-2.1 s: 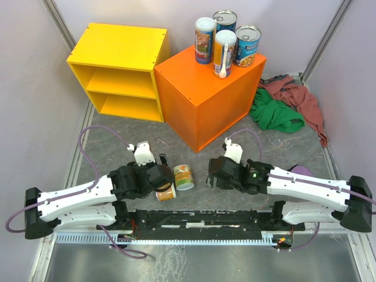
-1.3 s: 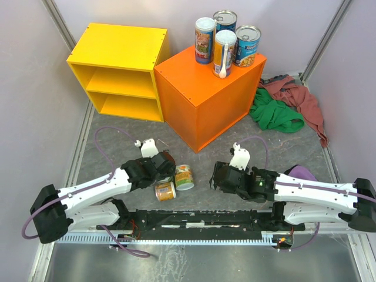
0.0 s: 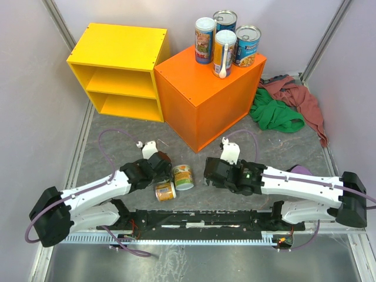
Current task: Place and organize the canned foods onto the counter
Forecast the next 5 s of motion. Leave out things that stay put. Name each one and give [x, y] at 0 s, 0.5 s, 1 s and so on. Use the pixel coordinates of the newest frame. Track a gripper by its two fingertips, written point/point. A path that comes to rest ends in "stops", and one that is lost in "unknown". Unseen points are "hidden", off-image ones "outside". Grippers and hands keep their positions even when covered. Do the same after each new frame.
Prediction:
small can with green label: [164, 173] [164, 169] [171, 159] [182, 150] [192, 146] [195, 145] [196, 145] [197, 145] [195, 145] [193, 142] [192, 138]
robot's left gripper: [155, 175]/[170, 171] [153, 169]/[168, 166] [158, 155]/[173, 152] [175, 147]/[186, 142] [188, 146]/[195, 139] [194, 146]/[197, 136] [197, 146]/[198, 136] [197, 145]/[197, 135] [195, 144]/[196, 134] [194, 142]/[195, 132] [193, 137]/[194, 127]
robot's right gripper: [205, 177]/[224, 178] [198, 174]/[216, 175] [191, 169]/[207, 172] [193, 159]/[203, 166] [195, 151]/[199, 157] [198, 147]/[201, 154] [198, 142]/[200, 149] [198, 142]/[199, 148] [195, 143]/[199, 148] [193, 141]/[198, 145] [192, 137]/[198, 140]

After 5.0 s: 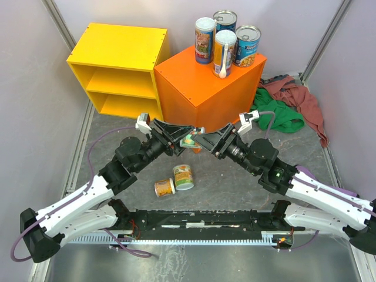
small can with green label: [192, 138] [191, 131] [190, 120] [189, 108] [189, 94] [190, 79] [191, 72] [185, 76] [183, 76] [185, 69] [187, 62]
robot's left gripper: [193, 137]/[193, 127] [190, 134]/[192, 123] [191, 119]/[192, 106] [190, 112]/[191, 97] [186, 108]/[187, 92] [178, 106]/[181, 90] [175, 116]/[186, 105] [167, 129]/[182, 122] [161, 139]/[178, 133] [159, 143]/[176, 138] [157, 147]/[174, 142]
robot's right gripper: [192, 137]/[198, 140] [191, 132]/[199, 135] [189, 115]/[199, 119] [188, 104]/[200, 108] [190, 88]/[202, 92] [191, 71]/[204, 75] [188, 70]/[204, 69] [183, 76]/[200, 70] [178, 75]/[195, 65] [176, 68]/[193, 59] [180, 62]/[199, 52]

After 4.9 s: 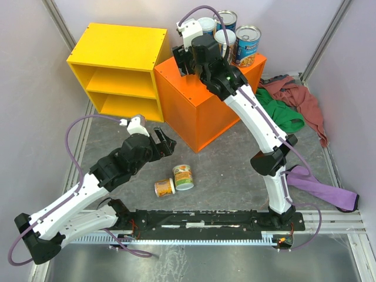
small orange can with white lid: [164, 188] [164, 188] [164, 188] [164, 188] [164, 188] [164, 188] [165, 188] [167, 189] [171, 190] [175, 182] [187, 149]
robot's left gripper: [157, 147]/[174, 142] [158, 152]/[176, 147] [159, 160]/[178, 157] [160, 168]/[178, 171] [161, 181]/[178, 191] [158, 181]/[175, 193] [159, 181]/[174, 194] [165, 183]/[175, 193] [169, 185]/[181, 194] [173, 178]/[187, 186] [180, 145]/[196, 151]
robot's right gripper: [181, 61]/[199, 53] [176, 65]/[197, 53] [182, 63]/[206, 50] [203, 82]/[231, 68] [221, 100]/[249, 89] [228, 100]/[257, 91] [234, 100]/[263, 90] [238, 98]/[267, 89] [237, 99]/[266, 89] [235, 100]/[264, 91] [238, 100]/[268, 93]

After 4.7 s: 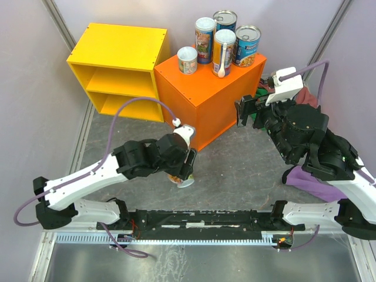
small orange can with white lid: [178, 174] [192, 129] [198, 93] [200, 72] [205, 71] stops
robot's left gripper: [176, 163]/[191, 171] [184, 124]/[201, 130] [190, 88]/[209, 96] [188, 64]/[206, 69] [198, 67]/[215, 72] [200, 69]/[216, 73] [199, 69]/[216, 72] [198, 66]/[218, 70] [192, 66]/[213, 70] [167, 101]/[186, 101] [161, 155]/[177, 151]
robot's right gripper: [236, 100]/[266, 92] [240, 101]/[270, 95] [242, 99]/[273, 94] [241, 99]/[272, 93] [241, 98]/[272, 93] [242, 99]/[272, 94] [242, 99]/[272, 94] [241, 99]/[271, 94] [239, 101]/[269, 95] [235, 106]/[264, 102] [233, 118]/[260, 115]

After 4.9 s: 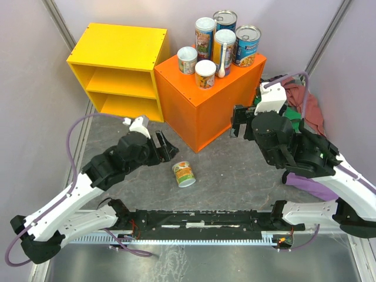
orange and green can: [184, 175] [184, 175] [184, 175] [184, 175] [184, 175] [183, 175] [182, 176] [191, 177] [201, 178] [210, 178] [213, 182]
robot's left gripper: [161, 153]/[177, 149] [165, 169]/[180, 161] [170, 172]/[186, 162] [173, 176]/[189, 167] [174, 178]/[191, 169] [178, 176]/[192, 169] [175, 175]/[190, 171] [187, 173]/[202, 177] [203, 167]/[217, 173] [208, 170]/[223, 177] [208, 176]/[225, 185]
robot's right gripper: [232, 117]/[260, 114] [236, 126]/[263, 124] [235, 128]/[261, 126] [232, 129]/[258, 127] [233, 128]/[258, 126] [234, 128]/[259, 126] [234, 127]/[259, 125] [243, 127]/[269, 127] [250, 130]/[276, 132] [255, 134]/[280, 137] [253, 136]/[278, 138]

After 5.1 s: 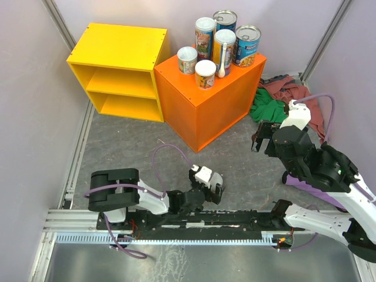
orange and green can: [213, 183] [214, 183] [217, 186] [217, 186] [217, 185] [215, 183] [211, 183] [204, 170] [192, 147] [183, 118] hidden
robot's left gripper: [207, 177]/[224, 186] [205, 178]/[222, 189] [207, 184]/[220, 196] [207, 179]/[222, 193] [210, 175]/[225, 189] [214, 175]/[227, 187] [208, 175]/[220, 187] [200, 163]/[215, 176] [184, 140]/[202, 151] [172, 107]/[195, 113] [159, 78]/[183, 80]
robot's right gripper: [253, 136]/[278, 138] [251, 136]/[275, 137] [248, 135]/[273, 136] [248, 135]/[273, 136] [248, 135]/[273, 136] [248, 135]/[273, 135] [244, 133]/[268, 133] [241, 134]/[265, 135] [240, 139]/[263, 142] [243, 149]/[265, 149] [253, 160]/[276, 159]

